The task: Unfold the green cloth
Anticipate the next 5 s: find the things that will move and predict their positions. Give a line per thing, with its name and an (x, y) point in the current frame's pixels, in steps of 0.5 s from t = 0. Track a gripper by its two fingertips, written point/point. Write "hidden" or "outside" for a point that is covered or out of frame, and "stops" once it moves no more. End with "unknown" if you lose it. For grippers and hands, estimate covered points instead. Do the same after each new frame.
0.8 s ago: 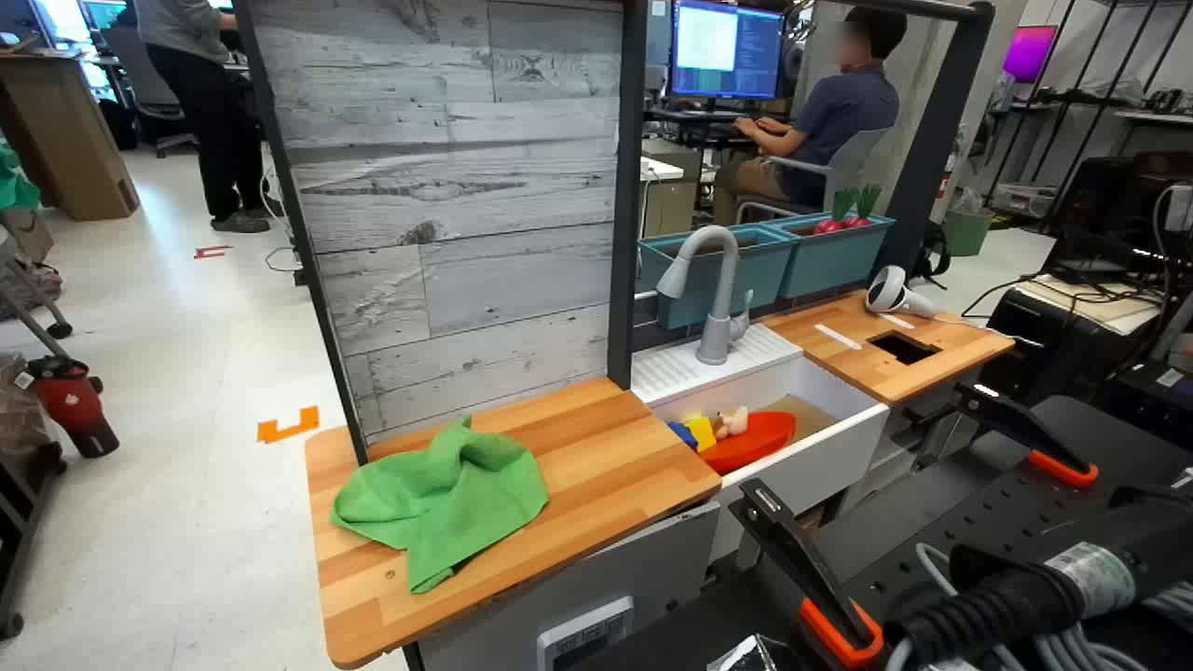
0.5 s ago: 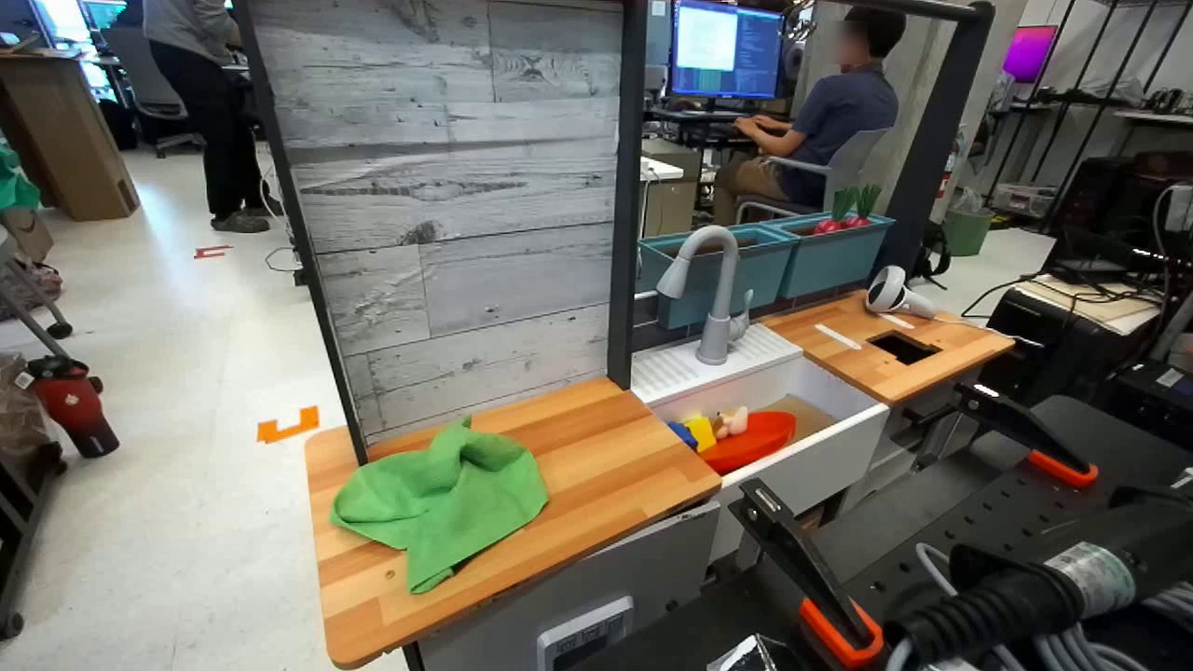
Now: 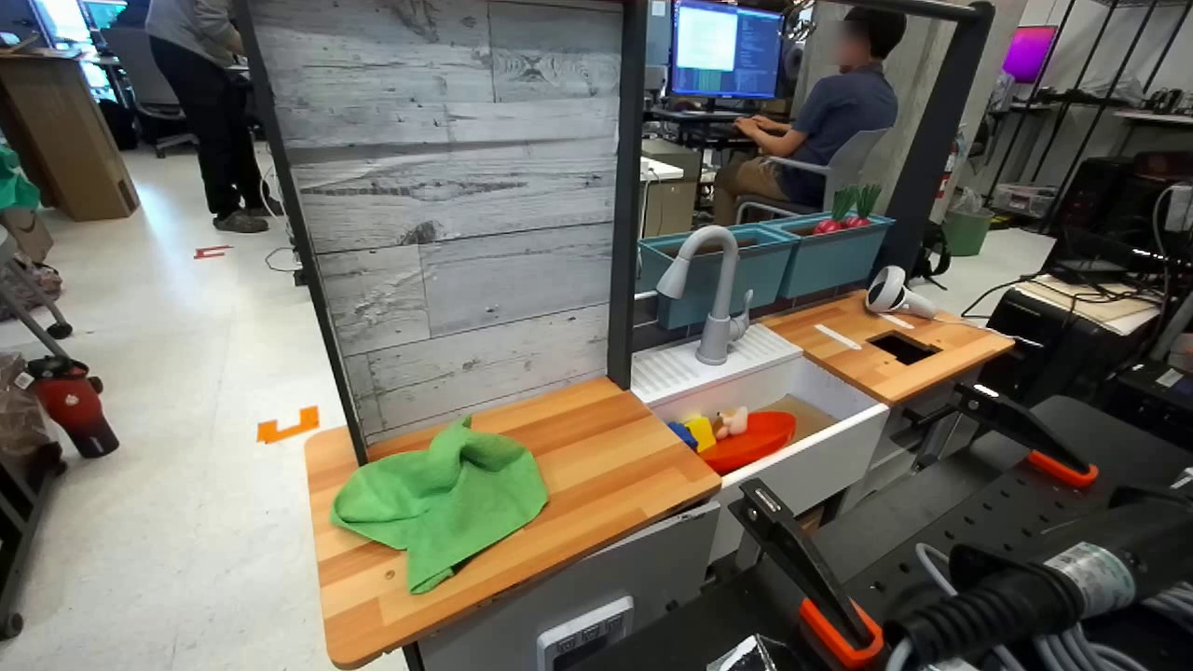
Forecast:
green cloth: (444, 498) (444, 498) (444, 498) (444, 498) (444, 498) (444, 498) (456, 491) (480, 479) (500, 469) (516, 462) (526, 459)
gripper: outside (763, 172)/(651, 161) (742, 326)/(652, 329) (730, 337)/(643, 341) (689, 404)/(604, 416) (632, 443)/(554, 456) (583, 468)/(519, 480) (561, 464)/(541, 468) (588, 446)/(578, 447) (622, 421)/(612, 422) (603, 383)/(592, 384)

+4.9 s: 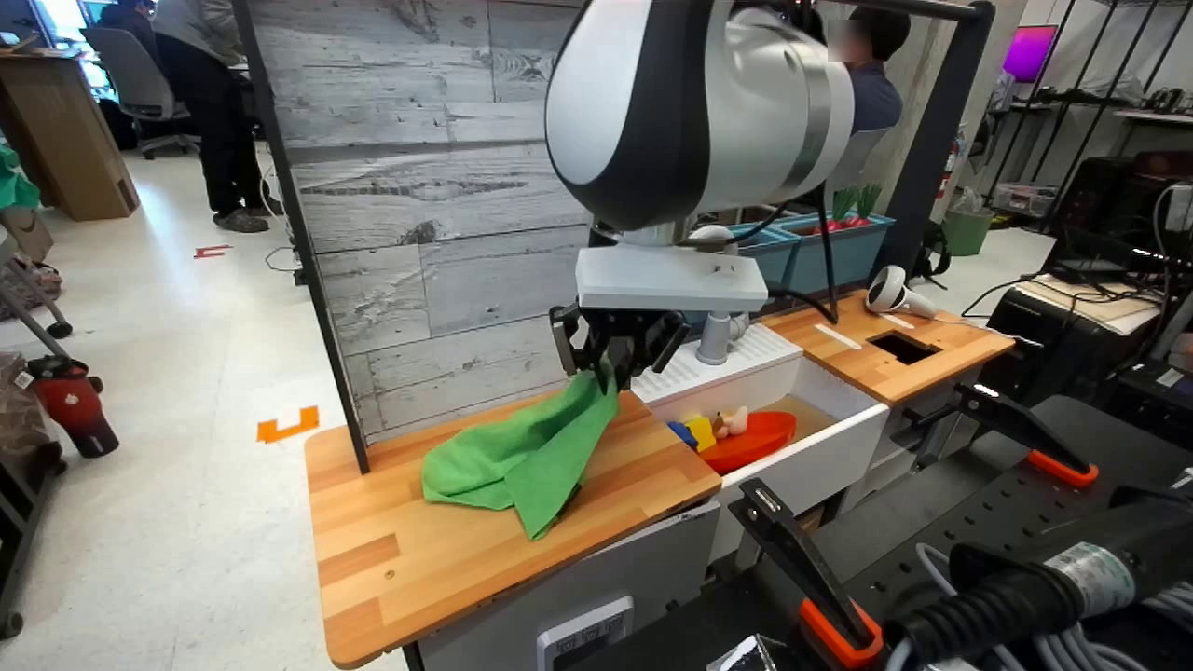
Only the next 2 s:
green cloth: (528, 457) (521, 465) (515, 474) (502, 494) (487, 516)
gripper: (614, 393)/(603, 393) (558, 379)/(545, 380) (490, 430)/(476, 433) (451, 499)/(438, 504) (401, 559)/(388, 567)

